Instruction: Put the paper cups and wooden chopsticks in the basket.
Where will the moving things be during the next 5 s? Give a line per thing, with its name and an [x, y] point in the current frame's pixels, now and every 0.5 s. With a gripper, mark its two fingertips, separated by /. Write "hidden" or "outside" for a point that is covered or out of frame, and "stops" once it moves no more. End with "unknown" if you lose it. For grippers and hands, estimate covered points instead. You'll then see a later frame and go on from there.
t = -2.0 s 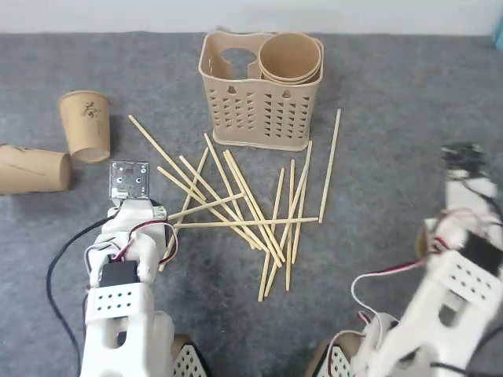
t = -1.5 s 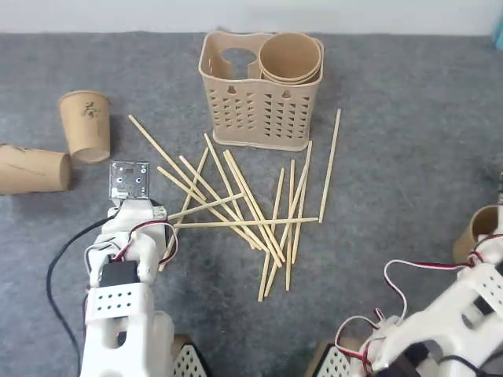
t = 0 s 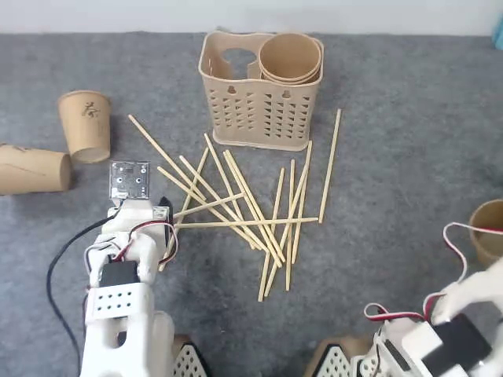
brown paper cup: [494, 232] [456, 149] [358, 63] [298, 43] [296, 49] [293, 53] [291, 57] stops
brown paper cup: [30, 170] [30, 170] [30, 170] [30, 170] [30, 170] [30, 170] [30, 170] [30, 170] [30, 170] [30, 170] [41, 166]
left gripper: [140, 209]/[163, 198] [140, 209]/[163, 198] [140, 209]/[163, 198] [140, 209]/[163, 198] [140, 209]/[163, 198] [140, 209]/[163, 198] [140, 209]/[163, 198] [104, 206]/[128, 192] [40, 196]/[64, 181] outside outside
right gripper: outside [478, 153]/[483, 153] [377, 79]/[387, 76] [320, 59]/[331, 54] [316, 61]/[327, 57] [336, 121]/[350, 119] [355, 182]/[373, 181] [360, 229]/[376, 227] [357, 247]/[372, 243] stops

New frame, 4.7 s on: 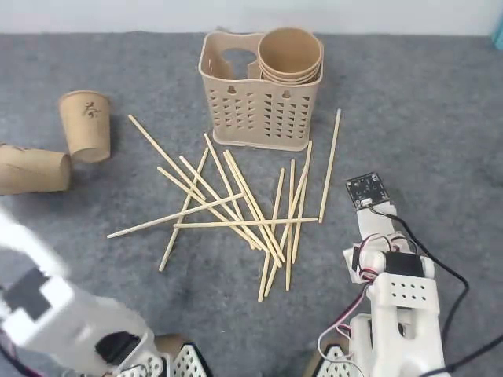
brown paper cup: [30, 170] [48, 164] [67, 158] [77, 158] [86, 158] [87, 157] [88, 155] [83, 143] [76, 130] [142, 45] [250, 19]
brown paper cup with printed character: [86, 126] [100, 122] [115, 119] [118, 119] [118, 119] [118, 119] [118, 119] [119, 119] [121, 120] hidden [121, 120]
left gripper: outside outside [39, 137]/[53, 126] [42, 130]/[61, 119] [45, 120]/[70, 110] [64, 143]/[89, 134] [84, 142]/[97, 137] [85, 127]/[94, 124] [82, 112]/[90, 108] [156, 54]/[171, 49] [254, 10]/[266, 8]

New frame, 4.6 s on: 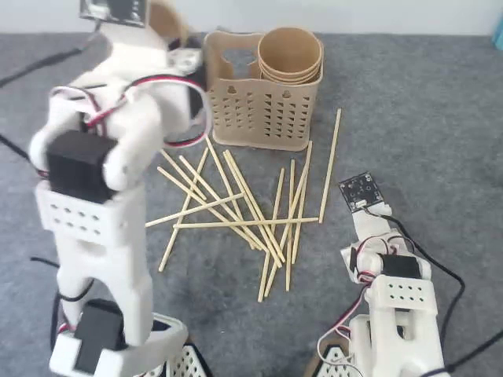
brown paper cup: [155, 28] [274, 17] [272, 23] [278, 36] [290, 53] stops
brown paper cup with printed character: hidden [121, 120] [121, 120] [121, 120] [121, 120] [121, 120] [126, 130] [131, 139] [136, 149] [143, 162] [151, 175]
wooden chopstick: [209, 208] [209, 208] [209, 208] [209, 208] [209, 208] [209, 208] [210, 209] [211, 210] [213, 212] [215, 218] [218, 223]
left gripper: [171, 42]/[187, 38] [274, 2]/[286, 0] [279, 12]/[294, 8] [268, 12]/[295, 15] [245, 6]/[292, 20] [69, 57]/[105, 42] [83, 81]/[110, 69] [97, 105]/[115, 95] [111, 127]/[123, 120] [126, 144]/[138, 138] [140, 160]/[154, 156]

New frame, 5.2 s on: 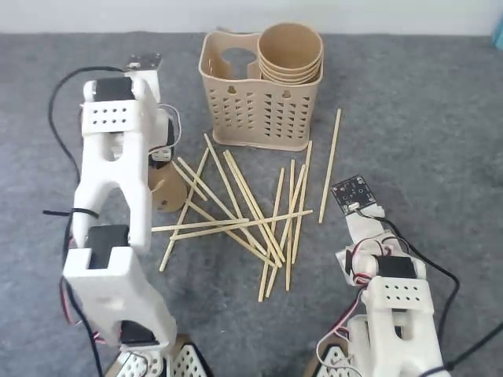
brown paper cup with printed character: [154, 181] [152, 182] [151, 183] [151, 176] [158, 138] [173, 67] [224, 18] [261, 17] [273, 30] [286, 43] [291, 49]
left gripper: [146, 167]/[160, 163] [148, 168]/[160, 166] [150, 170]/[160, 168] [154, 165]/[163, 163] [165, 132]/[176, 132] [181, 67]/[195, 61] [226, 13]/[241, 9] [251, 8]/[269, 9] [251, 20]/[274, 24] [251, 33]/[279, 39] [153, 79]/[184, 74]

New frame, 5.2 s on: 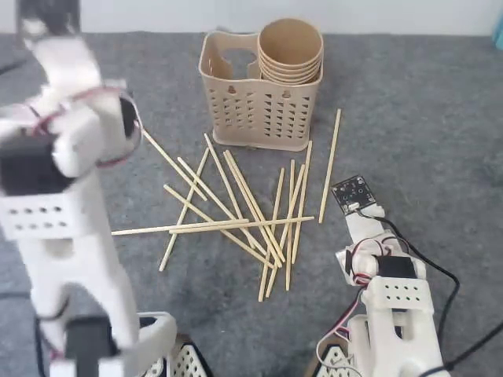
wooden chopstick: [330, 166] [330, 166] [330, 166] [330, 166] [330, 167] [329, 168] [340, 184] [357, 210] [371, 230] [370, 229] [375, 227]
left gripper: [88, 106]/[119, 94] [104, 206]/[128, 195] [117, 212]/[142, 202] [124, 215]/[150, 206] stops
right gripper: [350, 249]/[363, 244] [354, 247]/[368, 243] [342, 200]/[356, 197] [334, 169]/[347, 167] [331, 165]/[341, 164] [329, 160]/[336, 160] [338, 174]/[344, 173] [354, 198]/[361, 198] [368, 213]/[377, 211] [368, 189]/[381, 186] [368, 175]/[378, 173]

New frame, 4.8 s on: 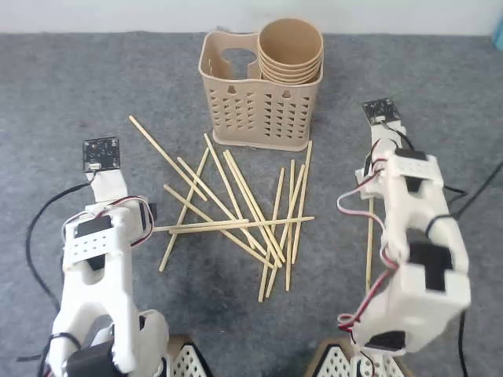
wooden chopstick: [370, 229] [382, 225] [371, 184] [360, 142] hidden [239, 49] [253, 63] [257, 79] stops
left gripper: [127, 214]/[153, 204] [127, 214]/[153, 204] [127, 214]/[153, 204] [127, 214]/[153, 204] [127, 214]/[153, 204] [127, 214]/[153, 204] [127, 213]/[153, 203] [127, 213]/[153, 203] [126, 210]/[153, 200] [137, 190]/[166, 184] [158, 189]/[185, 177]
right gripper: [365, 179]/[378, 176] [373, 170]/[379, 168] [358, 137]/[366, 135] [344, 104]/[353, 101] [292, 19]/[303, 19] [248, 0]/[258, 0] [245, 17]/[267, 15] [265, 62]/[301, 54] [328, 141]/[355, 138] [333, 218]/[352, 218] [332, 223]/[351, 222]

